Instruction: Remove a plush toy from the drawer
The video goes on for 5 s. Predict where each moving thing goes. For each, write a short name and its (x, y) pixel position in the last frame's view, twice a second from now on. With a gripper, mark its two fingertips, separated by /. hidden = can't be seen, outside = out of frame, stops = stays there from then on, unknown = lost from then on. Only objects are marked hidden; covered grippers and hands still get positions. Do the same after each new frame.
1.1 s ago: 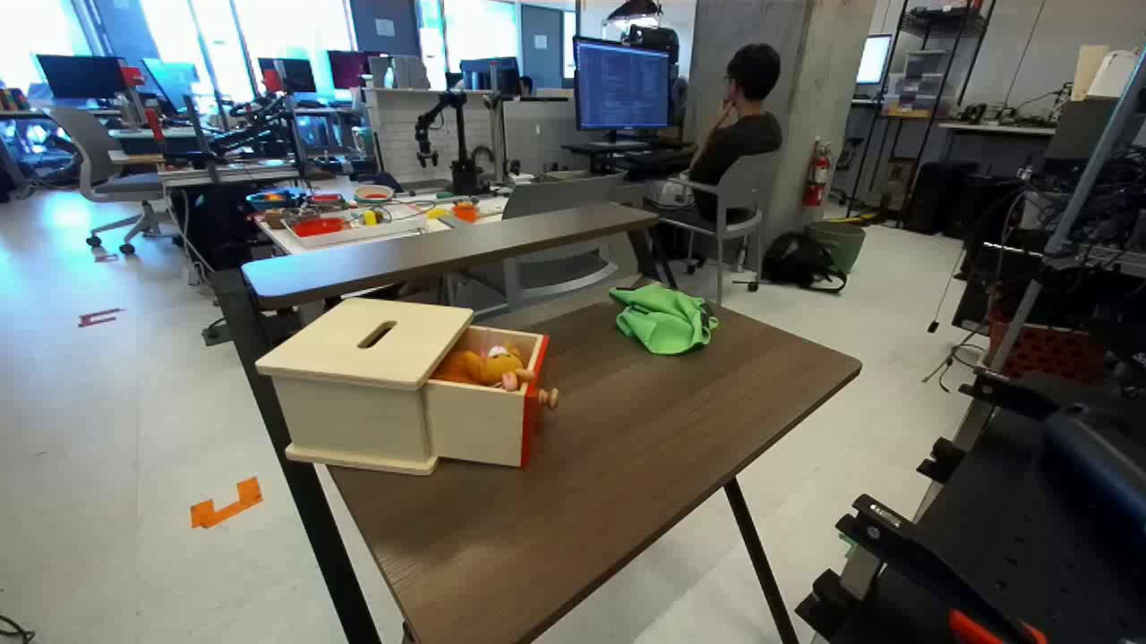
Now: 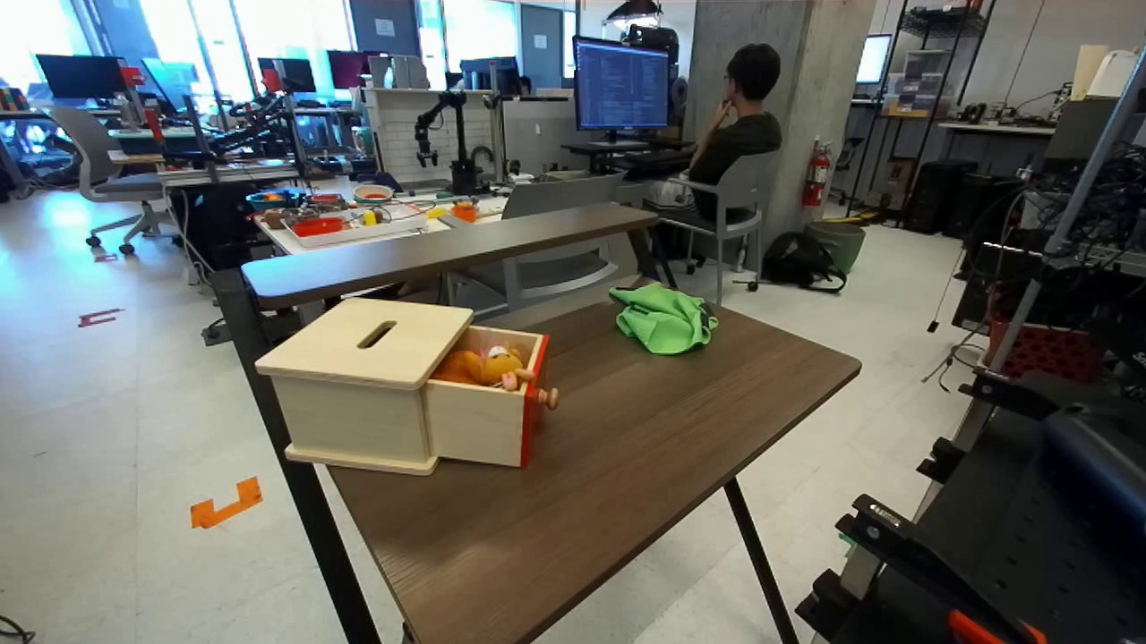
gripper: outside (971, 138)/(916, 131) (797, 289)/(725, 297) (668, 324)/(590, 331) (661, 320)/(582, 325) (628, 293)/(549, 286) (577, 319)/(497, 316) (535, 325)/(453, 333) (535, 304)/(461, 313) (529, 329)/(461, 347) (525, 344)/(466, 365)

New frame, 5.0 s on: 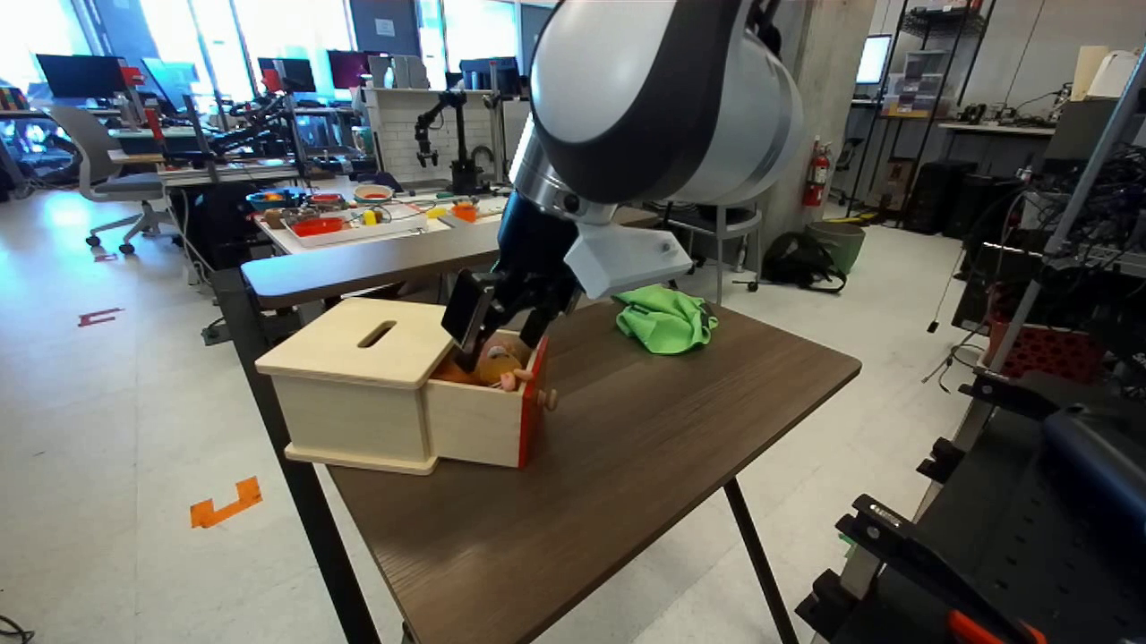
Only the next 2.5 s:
small orange plush toy: (496, 368) (495, 370) (489, 358) (539, 336) (628, 312) (664, 335)
gripper: (525, 344)/(466, 365) (505, 354)/(482, 362) (493, 350)/(487, 352) (499, 282)/(493, 283) (631, 285)/(627, 286) (668, 326)/(663, 326)

